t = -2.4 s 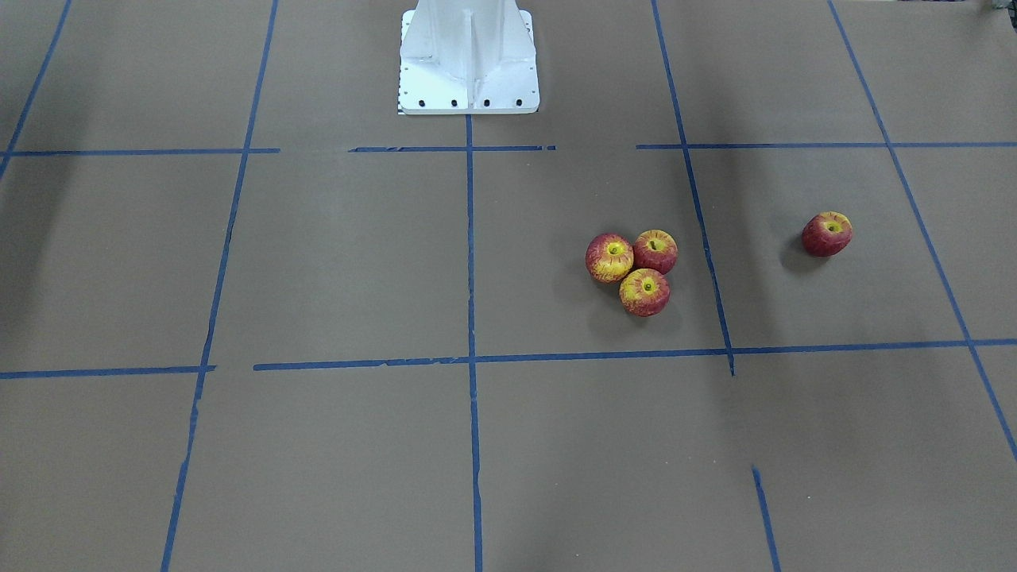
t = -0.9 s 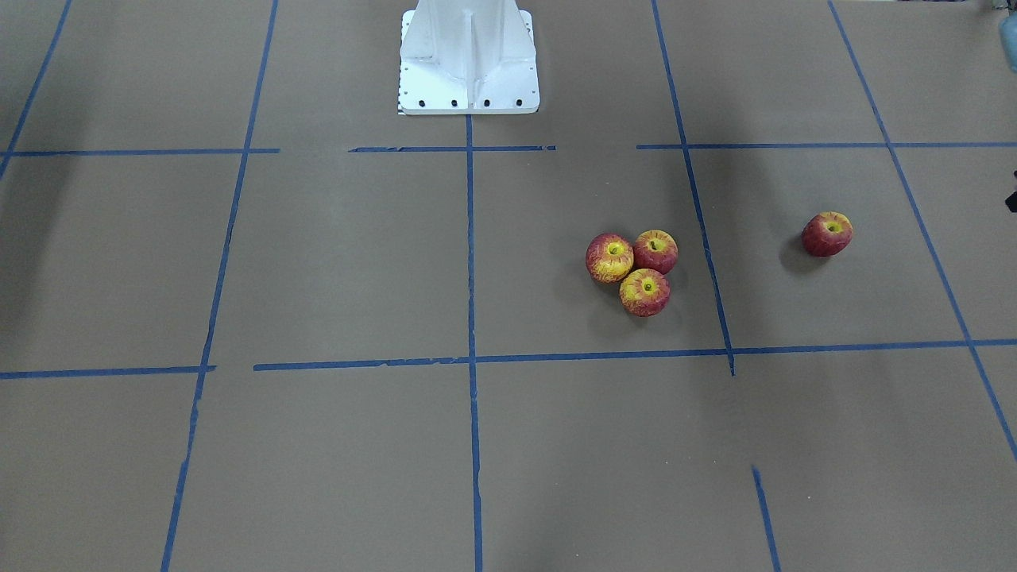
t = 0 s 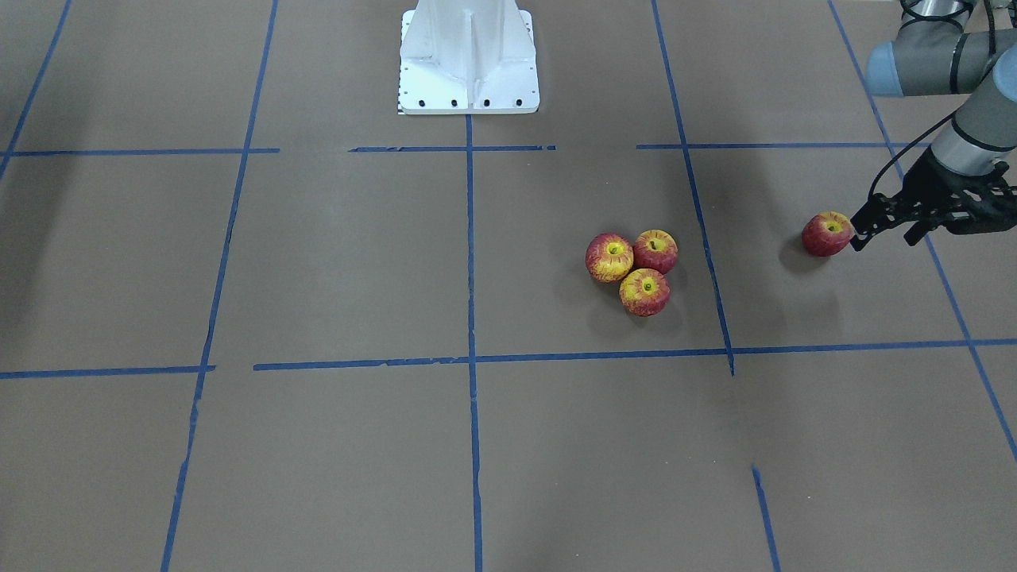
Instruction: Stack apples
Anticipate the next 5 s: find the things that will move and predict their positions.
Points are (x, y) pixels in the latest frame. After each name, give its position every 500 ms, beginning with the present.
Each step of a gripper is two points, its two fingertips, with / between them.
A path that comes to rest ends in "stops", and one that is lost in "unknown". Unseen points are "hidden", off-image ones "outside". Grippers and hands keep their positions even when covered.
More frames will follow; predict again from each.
red apple: (826, 234) (826, 234) (826, 234) (826, 234) (826, 234) (801, 234) (773, 236) (713, 252) (675, 253) (660, 250) (655, 249)
robot's left gripper: (894, 246)/(844, 251) (873, 245)/(823, 249) (859, 240)/(809, 243) (852, 237)/(804, 240) (845, 237)/(801, 240) (829, 234)/(791, 235) (779, 236)/(738, 244) (713, 251)/(675, 263) (679, 249)/(642, 262) (671, 248)/(635, 261) (664, 245)/(627, 258)

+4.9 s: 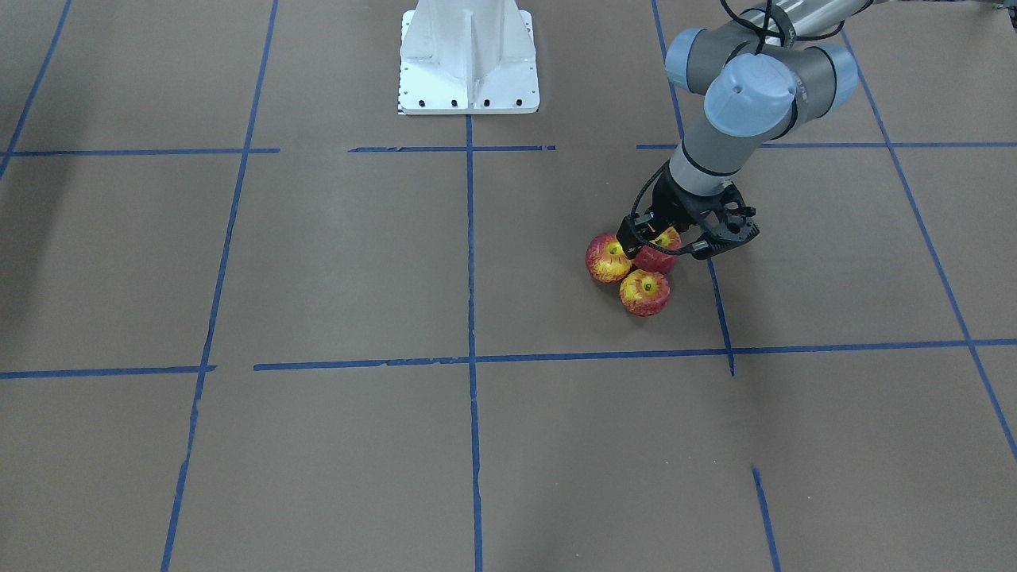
robot's left gripper: (666, 246)/(630, 259) (661, 247)/(624, 260) (661, 248)/(625, 261) (665, 247)/(625, 262) (685, 249)/(638, 268) (773, 267)/(719, 282) (990, 251)/(921, 247) outside outside outside outside

